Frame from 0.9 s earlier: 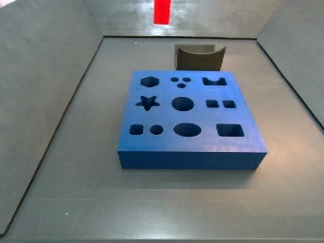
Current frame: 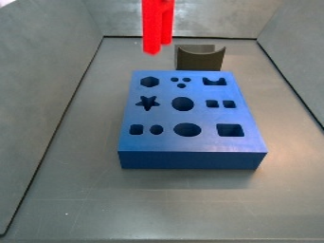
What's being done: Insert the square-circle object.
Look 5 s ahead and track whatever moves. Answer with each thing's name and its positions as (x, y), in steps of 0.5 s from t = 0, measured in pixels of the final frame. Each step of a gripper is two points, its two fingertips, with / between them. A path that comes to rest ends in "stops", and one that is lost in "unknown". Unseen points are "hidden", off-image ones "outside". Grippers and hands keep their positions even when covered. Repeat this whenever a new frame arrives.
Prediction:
red square-circle peg: (157, 17) (158, 40) (154, 65) (146, 90) (143, 103) (144, 107) (144, 107) (144, 106) (144, 109) (142, 123) (141, 130)
gripper: outside (167, 33)/(151, 24) (160, 59)/(153, 48) (146, 88)/(145, 73) (142, 104)/(143, 88) (141, 108)/(143, 92) (139, 108)/(143, 92) (140, 107)/(143, 91) (140, 109)/(143, 94) (139, 125)/(142, 110) (138, 132)/(141, 117)

